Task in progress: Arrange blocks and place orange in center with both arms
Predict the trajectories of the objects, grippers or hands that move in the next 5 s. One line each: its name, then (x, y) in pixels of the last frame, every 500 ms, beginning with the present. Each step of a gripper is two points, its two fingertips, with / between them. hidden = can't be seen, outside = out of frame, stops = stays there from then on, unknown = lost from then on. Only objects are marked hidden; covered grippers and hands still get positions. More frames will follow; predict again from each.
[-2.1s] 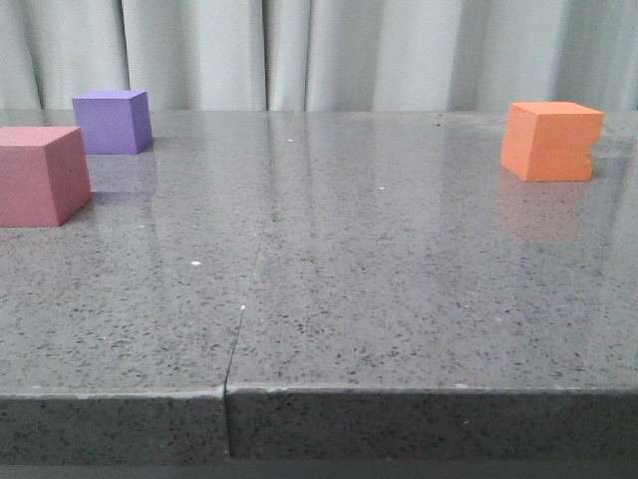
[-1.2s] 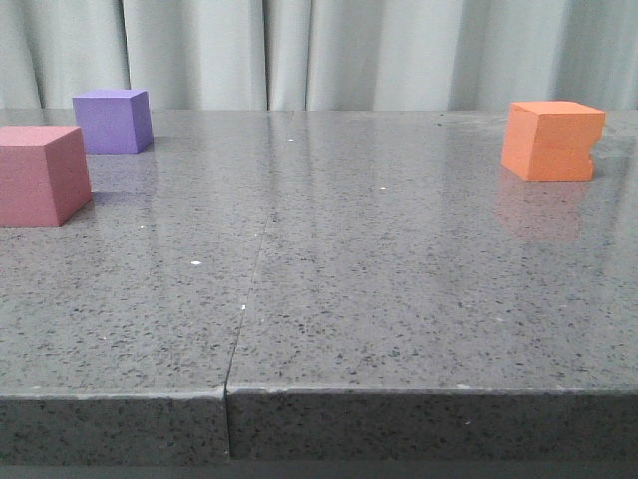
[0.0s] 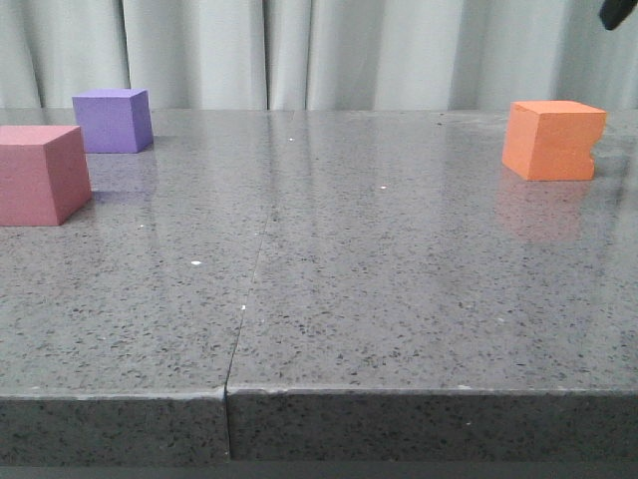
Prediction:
orange block: (553, 141) (553, 141) (553, 141) (553, 141) (551, 141) (521, 104) (448, 75) (370, 108) (353, 144) (347, 149) (347, 149)
right gripper: (607, 29)/(636, 45) (526, 55)/(619, 70) (513, 90)/(598, 99) (506, 119)/(590, 126) (511, 144)/(592, 144) (488, 107)/(563, 101) (415, 76)/(489, 72) (334, 107)/(407, 114) (312, 137)/(386, 159) (298, 135)/(385, 163) (340, 30)/(384, 46)

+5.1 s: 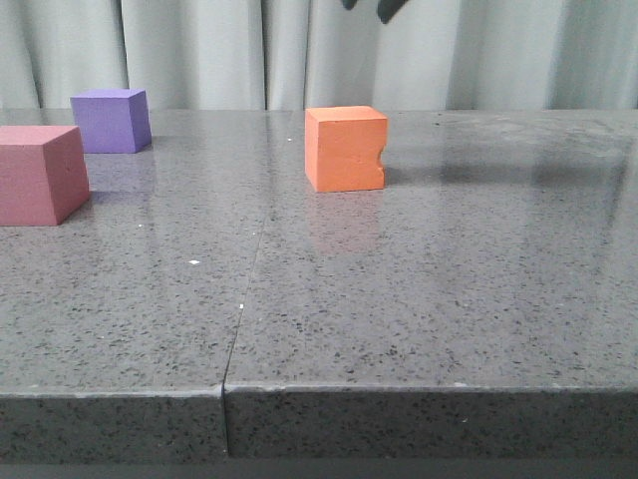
left gripper: outside outside outside outside outside outside outside outside outside (352, 65)/(370, 45) (358, 120)/(374, 103)
right gripper: (348, 9)/(384, 23) (441, 3)/(452, 6) (595, 20)/(606, 22) outside outside outside outside outside outside outside outside

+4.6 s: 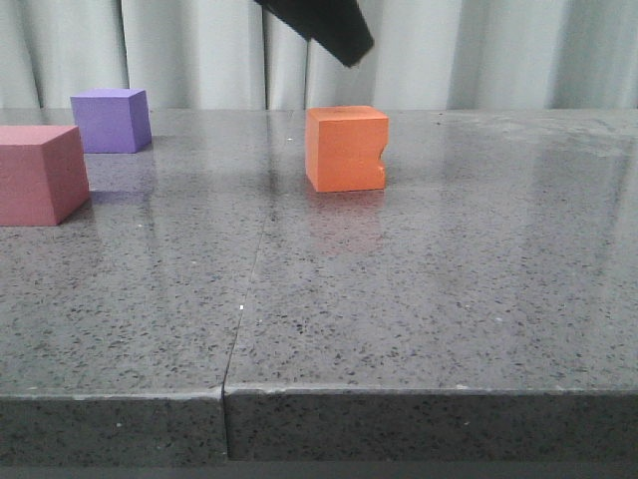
orange block: (347, 149) (347, 149) (350, 126) (354, 104) (332, 69) (204, 2) (97, 13) (78, 68) (66, 116) (77, 135) (76, 140)
left gripper: (352, 65)/(370, 45) (360, 134)/(375, 118) (361, 120)/(376, 103) (362, 106)/(377, 89) (363, 95)/(378, 77) outside outside outside (99, 122)/(22, 104) (113, 138)/(32, 123) (116, 127)/(26, 114)

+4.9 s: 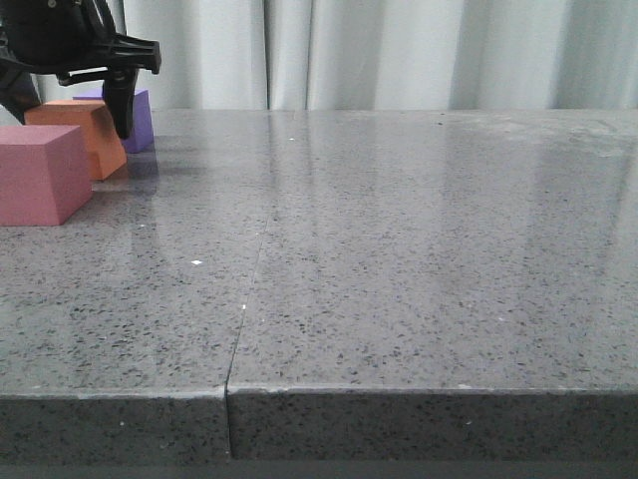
left gripper: (125, 138)/(27, 124) (83, 85)/(22, 77) (42, 32)/(18, 29) outside outside outside outside outside outside outside outside

